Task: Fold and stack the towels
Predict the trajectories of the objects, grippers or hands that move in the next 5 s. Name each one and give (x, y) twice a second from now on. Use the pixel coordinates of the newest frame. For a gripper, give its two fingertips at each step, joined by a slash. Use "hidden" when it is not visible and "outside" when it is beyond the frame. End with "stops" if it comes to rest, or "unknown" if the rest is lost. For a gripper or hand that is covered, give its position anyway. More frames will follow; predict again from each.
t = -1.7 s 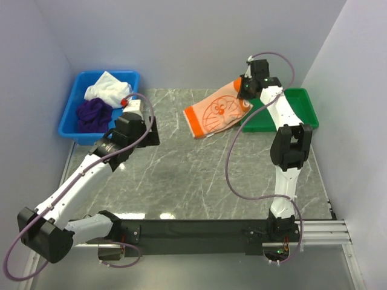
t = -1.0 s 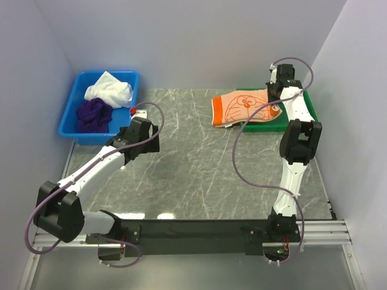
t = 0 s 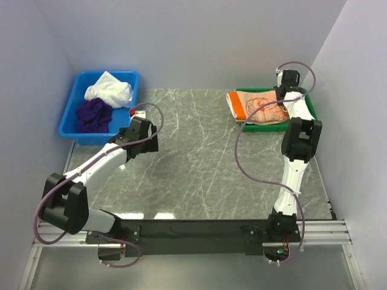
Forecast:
orange cartoon towel: (262, 108) (267, 108) (270, 108) (271, 109) (273, 109) stops
white towel: (109, 91) (109, 91) (109, 91) (109, 91) (109, 91) (109, 91) (109, 91) (109, 91) (109, 91) (110, 83) (126, 68)
robot's left gripper: (133, 147)/(153, 146) (133, 147)/(153, 146) (133, 147)/(153, 146) (133, 148)/(153, 146) (133, 148)/(153, 146) (133, 147)/(153, 146) (121, 124)/(142, 118) (103, 99)/(117, 87) (120, 104)/(121, 102) (103, 54)/(103, 54) (130, 0)/(130, 0)
robot's right gripper: (284, 103)/(284, 103) (288, 105)/(288, 105) (291, 105)/(291, 105) (294, 104)/(294, 104) (293, 102)/(296, 101) (294, 100)/(307, 97) (260, 87)/(280, 90) (216, 124)/(234, 124) (210, 140)/(227, 137) (215, 136)/(232, 133) (222, 131)/(240, 129)

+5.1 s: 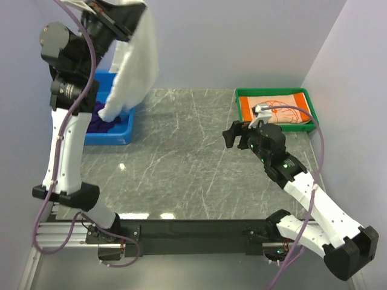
white towel: (132, 63) (168, 145) (181, 166) (183, 167) (183, 167) (183, 167) (186, 166) (191, 164) (191, 164) (190, 164) (196, 164)
robot's left gripper: (144, 4)/(144, 4) (229, 142)/(240, 151) (164, 142)/(181, 140) (150, 164)/(165, 158) (151, 167)/(163, 161) (151, 168)/(157, 165) (149, 168)/(153, 166) (149, 168)/(153, 166) (147, 170)/(152, 167) (141, 171)/(151, 165) (145, 173)/(153, 168)
robot's right gripper: (224, 131)/(242, 129) (247, 132)/(266, 135) (213, 154)/(227, 149) (182, 175)/(190, 168) (179, 174)/(188, 168) (186, 174)/(187, 174) (192, 172)/(192, 172) (242, 157)/(242, 157) (232, 150)/(241, 150) (214, 158)/(223, 157) (237, 156)/(245, 159)

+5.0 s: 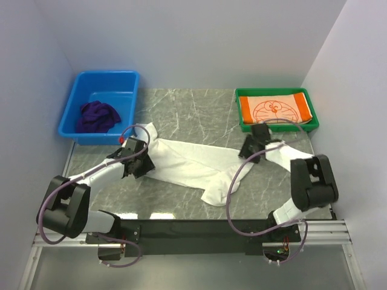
white towel: (196, 164) (201, 166) (201, 166) (202, 167) (206, 169) (209, 171) stops
robot's left gripper: (145, 173)/(154, 168) (149, 169)/(157, 164) (149, 172)/(151, 170) (148, 177)/(149, 176) (148, 181)/(149, 180) (149, 186)/(150, 185) (147, 158)/(157, 151) (148, 161)/(157, 157) (139, 176)/(144, 173) (131, 178)/(135, 174) (149, 157)/(155, 154)
robot's right gripper: (240, 156)/(247, 160) (246, 152)/(254, 156) (199, 146)/(201, 145) (193, 151)/(195, 150) (218, 145)/(221, 146) (228, 151)/(231, 153) (211, 143)/(215, 143) (206, 145)/(210, 146) (205, 146)/(209, 146) (211, 147)/(214, 147) (199, 141)/(202, 142)

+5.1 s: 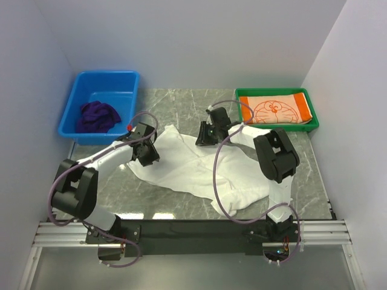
white towel: (208, 171) (208, 169) (209, 167) (212, 160) (210, 155) (208, 151) (206, 148) (206, 148) (203, 151) stops
robot's left gripper: (152, 162)/(157, 159) (151, 172)/(155, 169) (152, 169)/(157, 166) (160, 141)/(165, 138) (166, 116)/(172, 113) (162, 110)/(177, 102) (123, 98)/(144, 91) (111, 130)/(133, 124) (110, 129)/(131, 123) (120, 131)/(140, 125) (171, 159)/(184, 158)
robot's right gripper: (196, 144)/(199, 144) (202, 139)/(206, 140) (214, 138)/(217, 140) (221, 136)/(225, 138) (215, 131)/(225, 132) (195, 171)/(204, 165) (181, 174)/(188, 165) (190, 181)/(190, 181) (188, 176)/(188, 176) (192, 197)/(196, 189) (220, 170)/(227, 169)

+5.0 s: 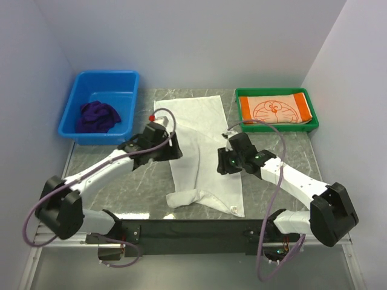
white towel: (202, 152) (202, 152) (198, 157) (196, 160) (196, 160) (196, 161) (196, 164) (196, 166) (196, 166) (194, 176) (193, 185)
robot's left gripper: (167, 156)/(181, 154) (175, 171)/(178, 171) (157, 168)/(159, 167) (147, 167)/(160, 165) (153, 182)/(169, 180) (150, 194)/(162, 192) (151, 195)/(159, 193) (146, 200)/(158, 198) (163, 160)/(174, 158) (159, 171)/(169, 169) (152, 187)/(166, 184)
robot's right gripper: (217, 170)/(224, 169) (225, 173)/(232, 173) (229, 171)/(236, 173) (228, 168)/(235, 169) (230, 182)/(238, 182) (234, 191)/(242, 191) (235, 195)/(235, 195) (232, 202)/(239, 202) (221, 161)/(228, 161) (220, 170)/(229, 169) (219, 184)/(228, 183)

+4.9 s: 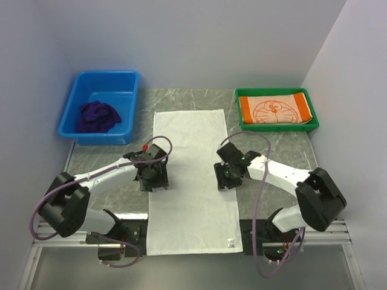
white towel: (193, 185) (193, 185) (193, 186) (193, 188) (193, 192) (193, 197) stops
robot's left gripper: (152, 190)/(166, 187) (157, 118)/(170, 114) (160, 120)/(168, 119) (160, 130)/(169, 128) (155, 159)/(167, 156) (146, 145)/(164, 143) (138, 148)/(156, 147) (138, 149)/(156, 147) (143, 144)/(159, 142) (147, 141)/(158, 140) (151, 143)/(158, 142)
robot's right gripper: (219, 189)/(227, 187) (217, 115)/(225, 115) (213, 121)/(218, 121) (215, 137)/(220, 137) (218, 161)/(224, 160) (216, 141)/(225, 138) (219, 140)/(226, 136) (218, 140)/(224, 137) (220, 141)/(220, 141) stops

